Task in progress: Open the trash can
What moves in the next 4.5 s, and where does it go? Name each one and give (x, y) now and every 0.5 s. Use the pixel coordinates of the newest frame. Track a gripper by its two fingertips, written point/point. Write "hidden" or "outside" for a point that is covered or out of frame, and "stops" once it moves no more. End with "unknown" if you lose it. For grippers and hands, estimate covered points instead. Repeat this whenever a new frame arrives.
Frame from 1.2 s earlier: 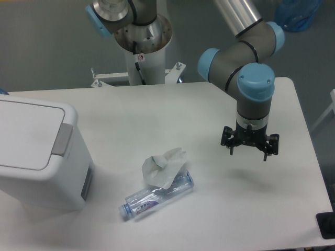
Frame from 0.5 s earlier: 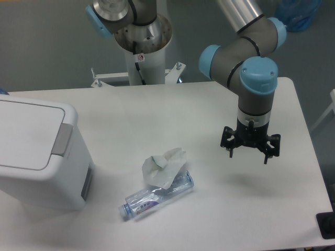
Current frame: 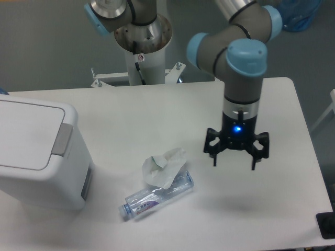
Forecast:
gripper: (254, 167)/(219, 164) (204, 166)/(165, 162) (135, 152)/(92, 143) (103, 150)/(63, 140) (100, 152)/(61, 141) (101, 152)/(61, 142) (102, 155)/(62, 145) (101, 153)/(61, 143) (171, 152)/(131, 145) (252, 156)/(218, 156)

